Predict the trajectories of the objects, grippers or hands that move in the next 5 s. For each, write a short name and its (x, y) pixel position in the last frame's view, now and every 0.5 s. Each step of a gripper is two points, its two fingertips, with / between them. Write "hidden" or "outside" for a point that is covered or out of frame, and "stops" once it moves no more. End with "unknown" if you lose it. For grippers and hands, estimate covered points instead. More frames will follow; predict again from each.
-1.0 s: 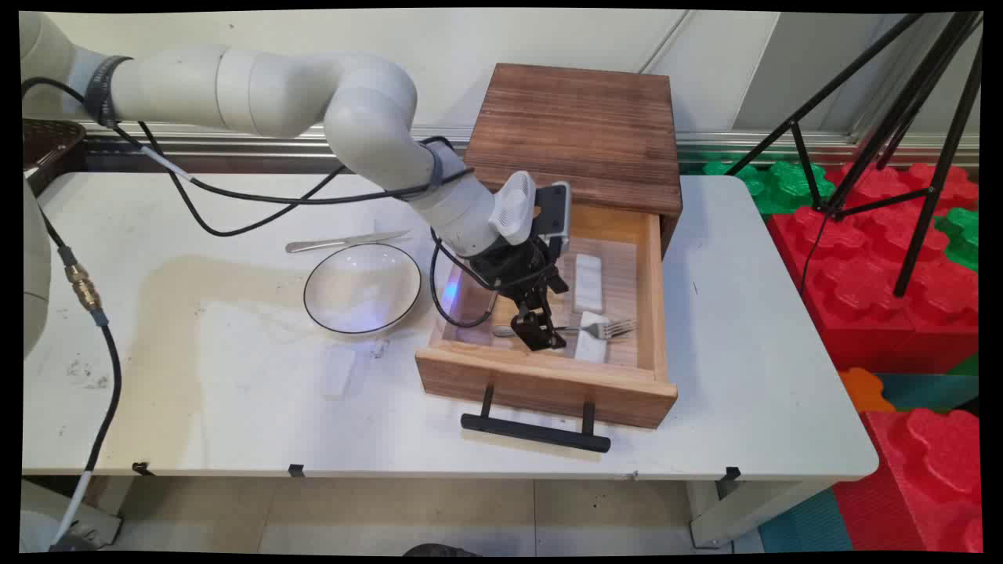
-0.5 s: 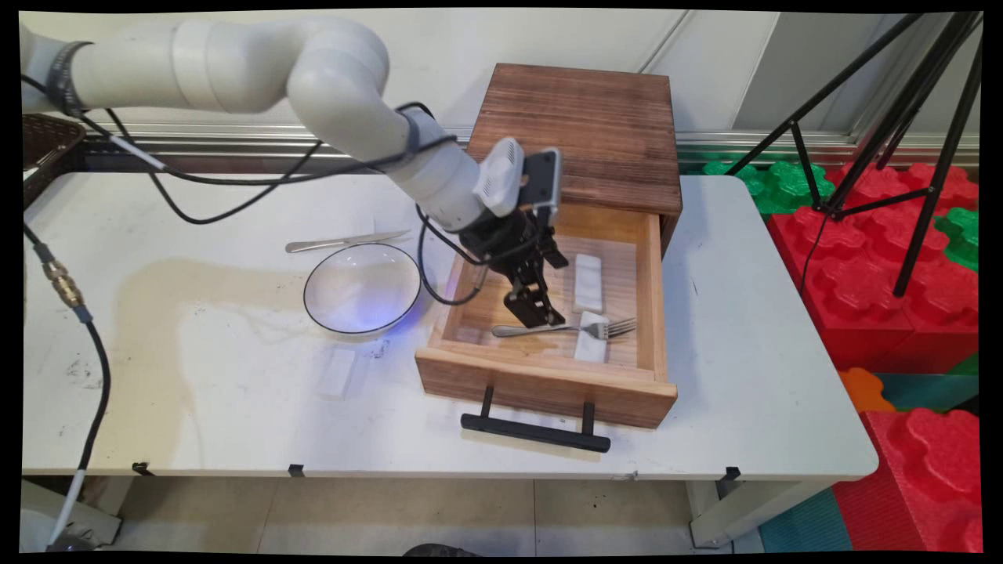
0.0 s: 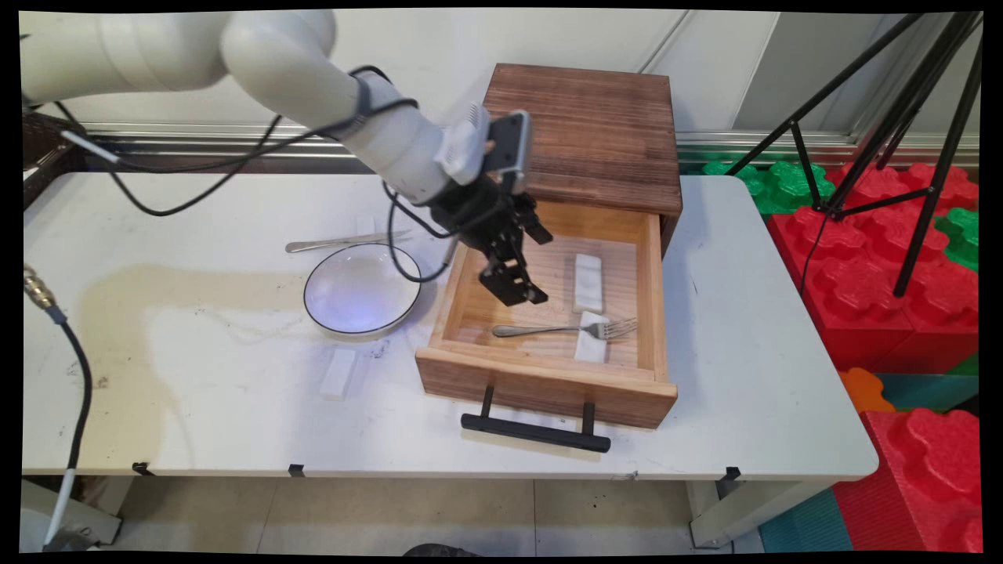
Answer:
black robot gripper: (544, 299)/(550, 240) (498, 273)/(506, 212) (440, 241)/(449, 180) (383, 220)/(390, 162) (339, 221)/(345, 168) (310, 233)/(318, 183) (306, 246)/(315, 199) (322, 250)/(328, 206) (324, 257)/(330, 215) (331, 249)/(335, 232) (332, 246)/(335, 237)

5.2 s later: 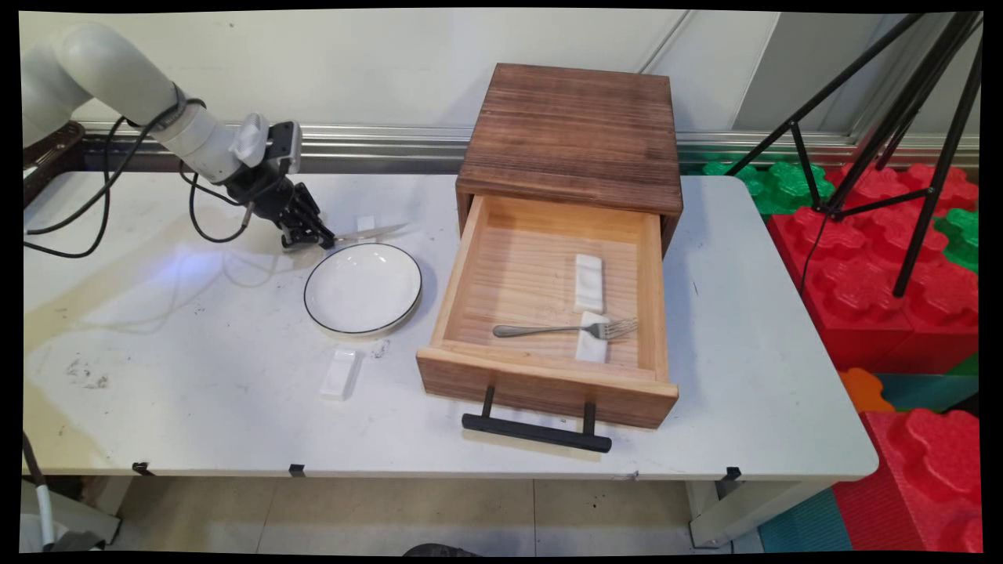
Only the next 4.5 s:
silver table knife: (346, 237) (342, 211) (359, 179) (408, 176) (467, 183) (525, 192) (566, 221) (573, 245) (570, 264) (566, 277)
black robot gripper: (331, 246)/(334, 237) (328, 220)/(332, 211) (342, 192)/(346, 182) (387, 190)/(392, 179) (443, 197)/(448, 185) (498, 206)/(503, 193) (538, 233)/(542, 221) (550, 256)/(555, 243) (549, 272)/(554, 259) (547, 280)/(550, 266)

